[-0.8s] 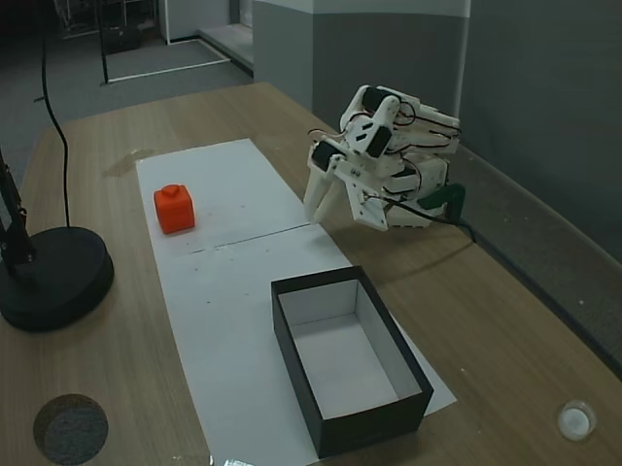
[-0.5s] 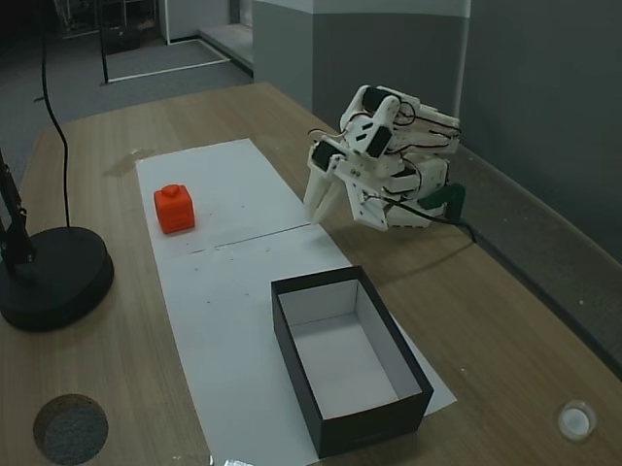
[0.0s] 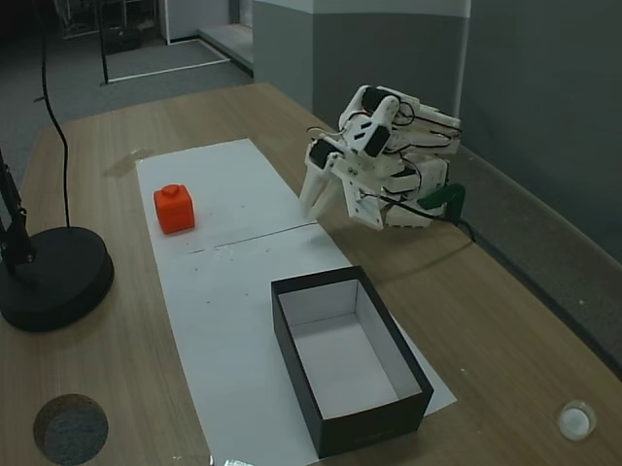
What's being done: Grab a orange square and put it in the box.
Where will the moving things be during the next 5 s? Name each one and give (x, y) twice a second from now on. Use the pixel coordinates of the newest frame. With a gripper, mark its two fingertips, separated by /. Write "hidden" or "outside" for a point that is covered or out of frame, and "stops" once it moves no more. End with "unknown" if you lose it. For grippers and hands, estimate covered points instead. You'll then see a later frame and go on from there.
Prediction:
orange cube: (174, 210) (174, 210) (174, 210) (174, 210) (174, 210) (185, 209) (186, 196) (316, 209) (376, 256) (346, 315) (343, 321)
white robot gripper: (303, 217)/(309, 220) (259, 183)/(281, 199) (215, 150)/(254, 178) (162, 152)/(221, 171) (142, 184)/(198, 200) (169, 207)/(199, 209) (174, 196)/(201, 195) (327, 206)/(334, 199) (398, 254)/(394, 238) (364, 318)/(364, 292) (360, 319)/(362, 291)

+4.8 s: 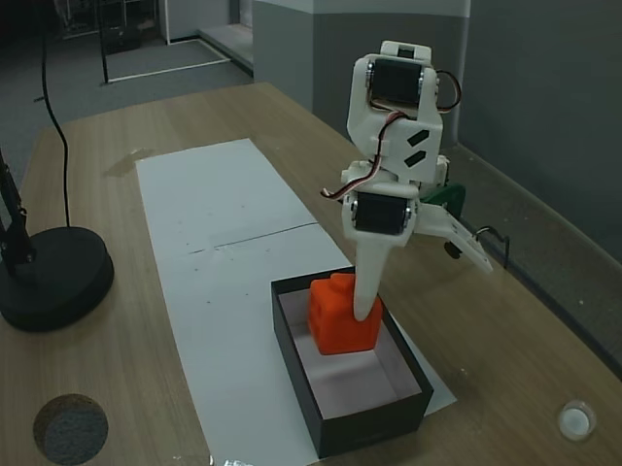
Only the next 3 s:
orange cube: (344, 315) (341, 332) (339, 349) (336, 366) stops
white robot gripper: (360, 319)/(362, 291) outside outside outside (325, 27)/(326, 33) (297, 77)/(298, 84) (270, 180)/(273, 185)

